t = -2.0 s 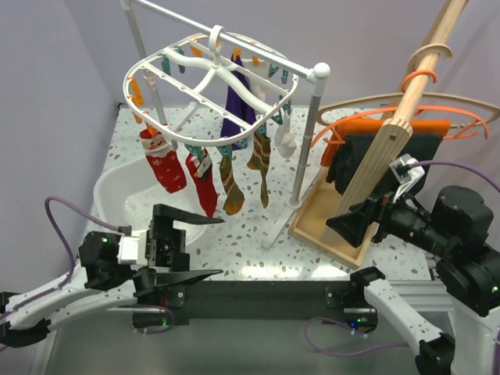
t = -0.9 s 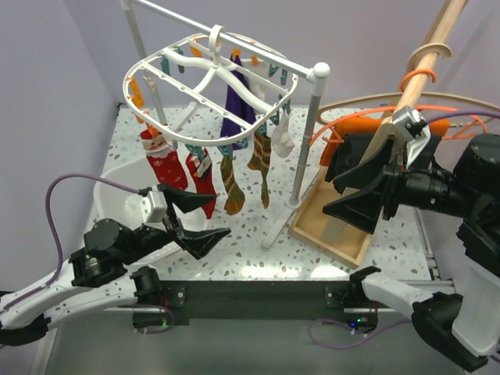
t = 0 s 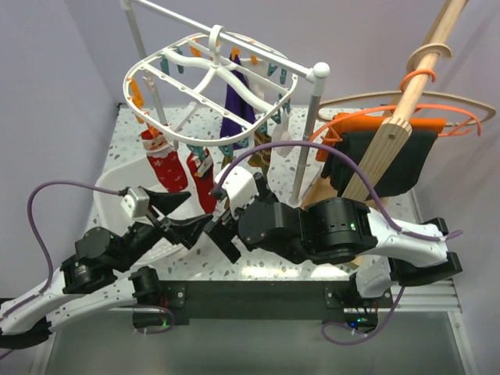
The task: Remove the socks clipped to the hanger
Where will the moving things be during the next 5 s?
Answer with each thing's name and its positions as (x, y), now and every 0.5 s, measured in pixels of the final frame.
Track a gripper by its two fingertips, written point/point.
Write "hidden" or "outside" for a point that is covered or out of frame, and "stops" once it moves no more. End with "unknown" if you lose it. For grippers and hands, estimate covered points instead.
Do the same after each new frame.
olive striped sock: (230, 186) (230, 186) (230, 186) (231, 184) (231, 181) (234, 185) (237, 190) (240, 195) (242, 197) (243, 200) (231, 206)
robot's left gripper: (192, 193)/(213, 213) (192, 196)/(216, 208) (216, 201)/(231, 212) (225, 195)/(239, 204) (225, 186)/(243, 195) (236, 188)/(237, 189) (247, 192)/(248, 193) (255, 198)/(256, 198) (257, 200)/(258, 200) (257, 200)/(258, 201) (252, 209)/(252, 210)
robot's right gripper: (217, 232)/(245, 201) (217, 185)/(251, 165) (210, 183)/(245, 165) (209, 170)/(245, 153) (207, 155)/(243, 140) (209, 153)/(241, 140) (211, 155)/(239, 143) (218, 150)/(242, 141) (224, 148)/(246, 140) (232, 143)/(239, 141) (233, 145)/(239, 142)

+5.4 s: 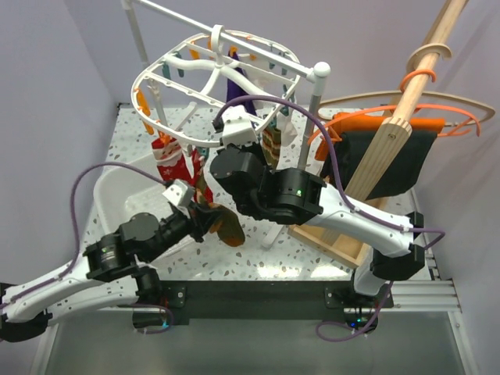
olive striped sock: (216, 213) (182, 204) (152, 205) (161, 225) stops
olive striped sock: (271, 158) (271, 160) (270, 161) (272, 161) (272, 162) (271, 162) (273, 163) hidden hidden (290, 148) (288, 147)
red Christmas sock: (201, 177) (205, 181) (211, 188) (211, 188) (212, 190) (211, 190) (228, 195) (245, 201) (258, 205) (263, 208) (263, 208)
red Santa snowflake sock: (172, 166) (173, 168) (173, 169) (173, 169) (175, 170) (171, 170) (173, 170) (183, 175) (189, 179) stops
robot's left gripper: (222, 208)/(223, 209) (164, 180)/(165, 180) (140, 187)/(141, 187) (124, 185)/(155, 186) (166, 177)/(191, 189) (212, 182)/(235, 197) (236, 195)/(236, 195) (254, 200)/(254, 200) (265, 205)/(265, 205) (269, 207)/(269, 207) (269, 207)/(269, 207)
robot's right gripper: (244, 143)/(250, 141) (245, 145)/(252, 143) (243, 147)/(249, 145) (244, 148)/(251, 145) (245, 149)/(251, 147) (242, 152)/(248, 149) (240, 156)/(247, 153) (244, 163)/(262, 156) (256, 166)/(280, 156) (236, 165)/(256, 155) (235, 156)/(256, 149)

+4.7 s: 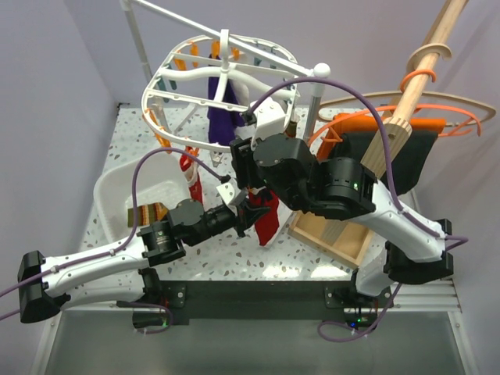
olive striped sock: (290, 148) (288, 146) (286, 148) (285, 150) (287, 148) (284, 148) (288, 149) (288, 152) hidden (274, 166) (263, 172)
red Christmas sock: (263, 208) (263, 208) (257, 206) (261, 207) (263, 208) (264, 210) (261, 216) (255, 224) (231, 216) (181, 201) (160, 205)
red Santa snowflake sock: (191, 180) (191, 177) (191, 180) (192, 175) (193, 177) (190, 173) (191, 174) (190, 174) (187, 169) (163, 160) (146, 153)
robot's left gripper: (269, 207)/(269, 207) (269, 207)/(269, 207) (263, 207)/(263, 207) (266, 207)/(266, 207) (269, 208)/(269, 208) (269, 209)/(269, 209) (266, 213)/(266, 213) (262, 217)/(262, 217) (240, 210)/(240, 210) (176, 179)/(176, 179) (139, 179)/(159, 176)
robot's right gripper: (233, 162)/(254, 153) (234, 155)/(256, 147) (236, 161)/(256, 153) (235, 158)/(258, 150) (236, 154)/(257, 147) (241, 152)/(248, 149) (238, 151)/(245, 149) (237, 154)/(259, 147) (248, 166)/(270, 158) (254, 169)/(275, 162) (254, 172)/(276, 164)

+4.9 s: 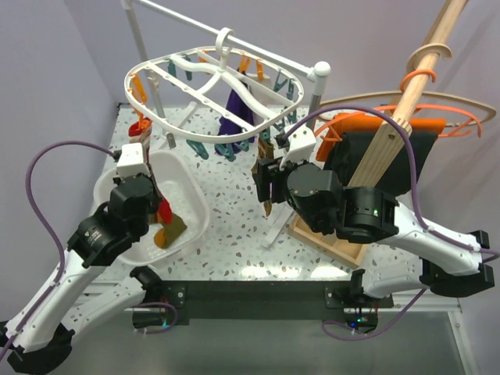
olive striped sock: (264, 172) (255, 173) (254, 174) (256, 174) (262, 173) (268, 175) (268, 182) (262, 192) (259, 197) stops
red Christmas sock: (159, 202) (169, 223) (167, 220) stops
red Santa snowflake sock: (142, 155) (174, 138) (167, 138) (157, 146) (166, 150) (160, 160) (173, 155) (159, 157) (163, 150) (159, 150) (158, 147)
robot's left gripper: (144, 177)/(153, 176) (154, 182)/(177, 183) (197, 183)/(218, 199) (237, 192)/(256, 207) (247, 190)/(268, 201) (274, 184)/(278, 186) (276, 192)/(277, 193) (269, 208)/(269, 208) (267, 212)/(267, 213) (267, 216)/(267, 216) (267, 219)/(267, 219)
robot's right gripper: (254, 172)/(276, 164) (253, 172)/(275, 164) (252, 174)/(274, 165) (253, 172)/(275, 164) (251, 175)/(273, 166) (251, 175)/(274, 166) (258, 174)/(280, 166) (255, 159)/(278, 152) (257, 140)/(279, 135) (250, 138)/(271, 133) (254, 133)/(269, 129)

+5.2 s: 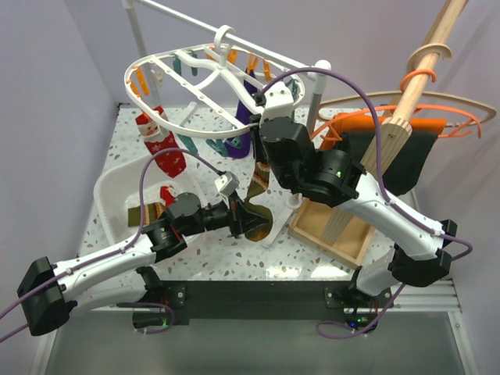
white round clip hanger: (215, 92) (216, 92) (217, 94) (218, 96) (220, 97) (225, 99) (227, 100) (228, 101) (228, 102) stops
olive striped sock: (259, 199) (248, 224) (198, 222) (161, 222) (156, 233) stops
red Santa snowflake sock: (160, 143) (160, 144) (154, 154) (156, 161) (171, 160) (175, 161) (189, 157) (193, 159) (197, 161) (208, 178) (212, 188)
robot's left gripper: (268, 218)/(268, 218) (263, 220)/(263, 220) (199, 185)/(200, 185) (141, 192)/(173, 187) (149, 186)/(181, 184) (142, 171)/(175, 166) (174, 160)/(195, 163) (200, 165)/(203, 166) (207, 171)/(208, 172) (218, 192)/(219, 192) (221, 200)/(221, 201)
robot's right gripper: (256, 132)/(264, 130) (259, 132)/(264, 131) (265, 133)/(271, 132) (266, 134)/(272, 132) (268, 135)/(275, 133) (281, 135)/(287, 134) (277, 137)/(283, 136) (275, 141)/(284, 138) (272, 171)/(296, 160) (257, 221)/(275, 202) (230, 222)/(244, 207)

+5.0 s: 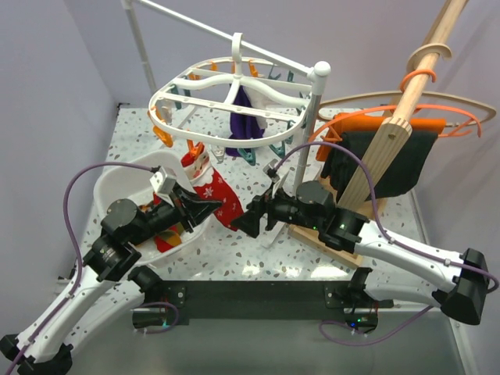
red Santa snowflake sock: (212, 187) (213, 189) (215, 189) (217, 189) (217, 189) (226, 201) (250, 225) (245, 219) (243, 226) stops
robot's left gripper: (221, 200)/(221, 201) (219, 200)/(222, 203) (169, 153)/(187, 166) (184, 136)/(202, 146) (189, 133)/(205, 143) (193, 133)/(200, 138) (189, 144)/(212, 159) (200, 181)/(219, 200) (229, 202)/(236, 225) (235, 210)/(238, 228) (237, 219)/(238, 227)
robot's right gripper: (232, 222)/(246, 207) (229, 215)/(229, 214) (230, 214)/(230, 214) (232, 215)/(233, 215) (233, 215)/(233, 215) (234, 215)/(234, 215) (238, 213)/(238, 213) (240, 214)/(240, 214) (237, 222)/(237, 222) (240, 225)/(240, 225) (242, 225)/(242, 225)

